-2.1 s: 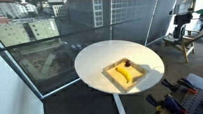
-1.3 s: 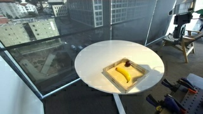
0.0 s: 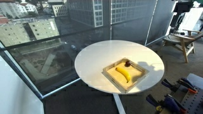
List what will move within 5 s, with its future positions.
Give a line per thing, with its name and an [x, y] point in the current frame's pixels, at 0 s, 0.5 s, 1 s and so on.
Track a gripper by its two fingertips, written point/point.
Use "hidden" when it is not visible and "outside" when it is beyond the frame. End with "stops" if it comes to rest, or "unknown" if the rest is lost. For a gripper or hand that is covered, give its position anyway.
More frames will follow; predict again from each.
gripper: [176, 31]/[171, 33] [175, 24]/[170, 27] [171, 23]/[167, 25] [166, 24]/[162, 26] [160, 24]/[157, 26] [155, 26]/[151, 28] [150, 26]/[144, 28] [147, 27]/[140, 29] [143, 29]/[136, 31] [140, 30]/[133, 32] [139, 31]/[132, 33]

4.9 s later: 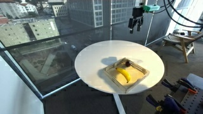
gripper: [139, 31]/[132, 33] [139, 31]/[132, 33] [138, 32]/[131, 34] [136, 32]/[129, 34] [131, 31]/[125, 34] [131, 30]/[124, 33] [131, 34]/[125, 37] [130, 36]/[124, 40] [130, 40]/[124, 44] [130, 44]/[125, 48] [130, 47]/[124, 51]

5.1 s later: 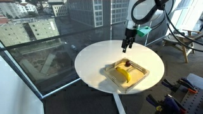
gripper: [130, 48]/[125, 52] [131, 52]/[125, 56] [131, 55]/[125, 59] [132, 57]/[126, 62] [131, 58]/[126, 62] [131, 58]/[126, 63] [131, 58]/[126, 63] [131, 58]/[126, 63] [130, 58]/[125, 62] [131, 61]/[126, 65] [132, 62]/[127, 67]

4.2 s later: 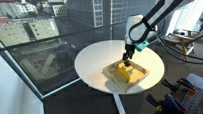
gripper: [131, 59]/[125, 63] [131, 62]/[126, 66] [132, 63]/[126, 67] [132, 64]/[126, 68] [132, 65]/[126, 70] [131, 66]/[125, 71] [130, 67]/[124, 71] [129, 67]/[123, 72] [128, 68]/[123, 73] [128, 69]/[123, 73] [127, 71]/[124, 73]

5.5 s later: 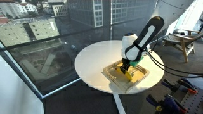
yellow banana: [125, 73] [125, 73] [124, 71] [124, 68] [124, 66] [124, 63] [125, 61] [126, 60] [127, 58] [129, 56] [132, 55]
gripper: [127, 71]/[124, 73] [126, 71]/[124, 73] [126, 69]/[123, 71] [126, 66]/[123, 68] [126, 64]/[123, 65] [126, 61]/[123, 63] [127, 59]/[124, 61] [128, 58]/[125, 59] [129, 56]/[126, 58] [131, 54]/[128, 56] [135, 53]/[132, 55]

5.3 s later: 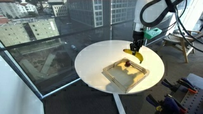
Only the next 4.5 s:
yellow banana: [134, 54] [139, 54] [142, 53] [145, 52] [146, 51] [148, 50] [150, 50] [151, 49] [153, 50] [155, 51]
gripper: [137, 53]/[134, 55] [141, 52]/[138, 54] [145, 52]/[142, 53] [148, 51]/[144, 52] [149, 50]/[146, 51] [151, 49]/[147, 51] [152, 49]/[149, 50] [154, 49]/[150, 50] [156, 50]/[153, 51] [158, 50]/[154, 51]

